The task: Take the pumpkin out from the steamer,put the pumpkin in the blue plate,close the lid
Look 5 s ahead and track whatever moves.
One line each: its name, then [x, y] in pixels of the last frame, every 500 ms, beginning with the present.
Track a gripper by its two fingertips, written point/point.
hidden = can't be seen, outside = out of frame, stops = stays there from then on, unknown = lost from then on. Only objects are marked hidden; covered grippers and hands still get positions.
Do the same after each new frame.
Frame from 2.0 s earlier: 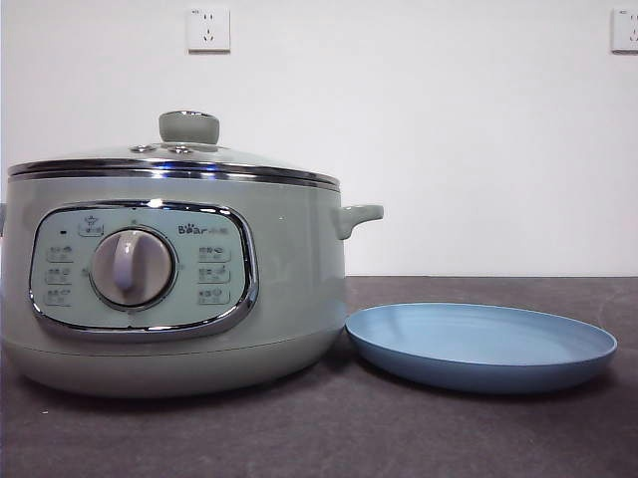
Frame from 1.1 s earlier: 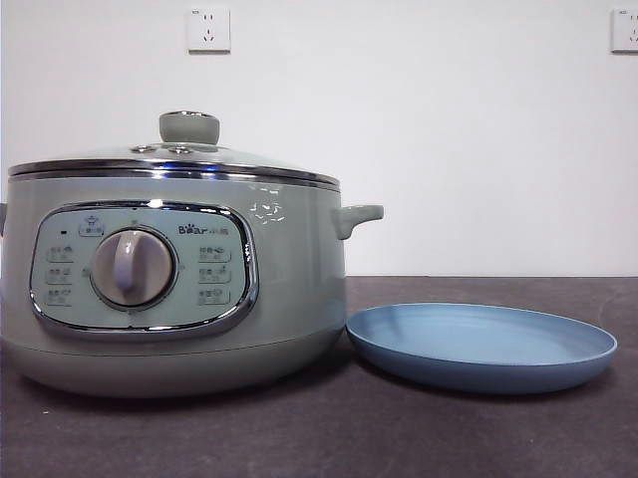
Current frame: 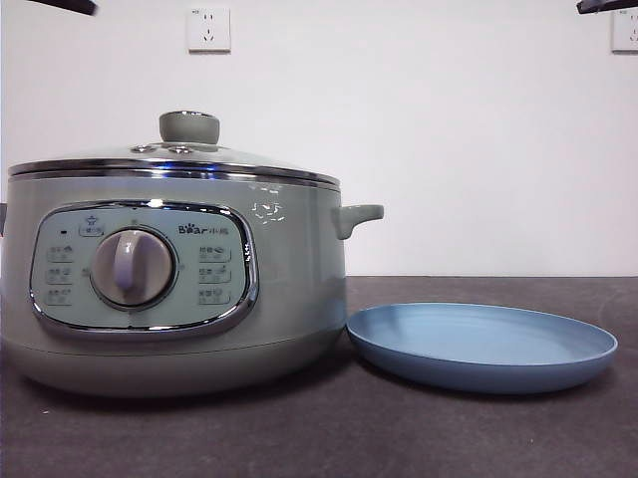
glass steamer lid with knob: [175, 157] [175, 157] [175, 157] [176, 157] [159, 109] [134, 42] hidden hidden hidden hidden hidden
small orange pumpkin: hidden hidden hidden hidden hidden hidden hidden hidden hidden [334, 89] [541, 37]
left gripper: [95, 10]/[135, 0] [167, 99]/[234, 75] [161, 142]/[228, 135] [168, 141]/[214, 139] [150, 89]/[193, 87] [123, 16]/[162, 14] outside outside outside outside outside
right gripper: [578, 7]/[582, 11] [580, 11]/[584, 15] [580, 11]/[584, 15] [579, 13]/[583, 17] [536, 24]/[541, 29] [389, 33]/[421, 53] [183, 29]/[273, 85] [125, 216]/[210, 233] [144, 271]/[207, 278] [268, 108]/[335, 123] [469, 54]/[541, 79]

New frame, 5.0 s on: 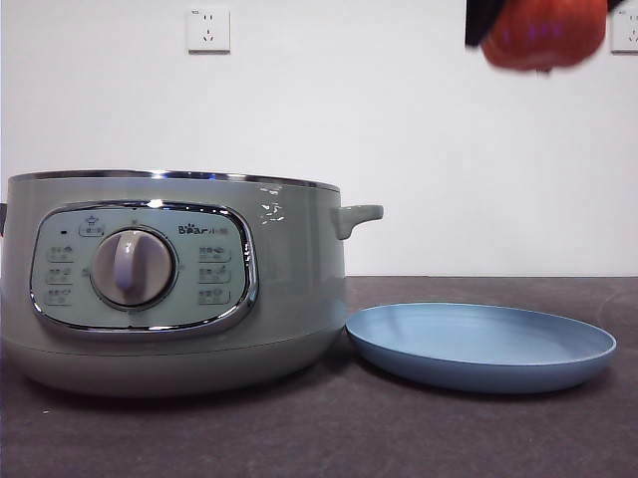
glass steamer lid with knob: hidden hidden hidden hidden [139, 50] [159, 108] [172, 138] [174, 151] [177, 157] stops
small orange pumpkin: [542, 28] [502, 245] [487, 319] stops
left gripper: outside outside outside outside outside [145, 90]/[195, 85] [158, 114]/[208, 108] [161, 134]/[211, 129] [166, 141]/[215, 138] [168, 142]/[217, 140] [156, 112]/[227, 96]
right gripper: [471, 45]/[542, 71] [434, 261]/[501, 268] [425, 336]/[490, 337] [426, 281]/[514, 289] [440, 102]/[532, 127] outside [558, 0]/[615, 0] stops

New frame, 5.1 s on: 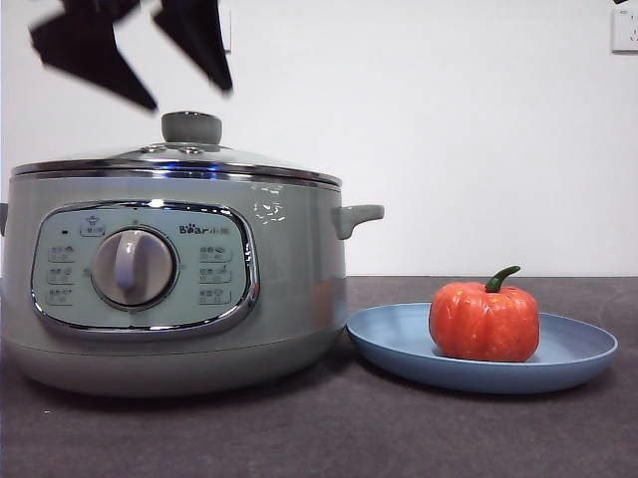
left gripper: [155, 108]/[228, 90] outside outside [0, 53]/[8, 30] [0, 65]/[10, 41] outside outside outside outside outside outside
right gripper: [558, 0]/[616, 2] outside [551, 47]/[556, 55] [556, 63]/[562, 73] [557, 63]/[563, 73] [556, 63]/[562, 73] [556, 63]/[562, 73] [556, 63]/[562, 73] [556, 63]/[562, 73] [557, 63]/[563, 73] [560, 68]/[566, 79]

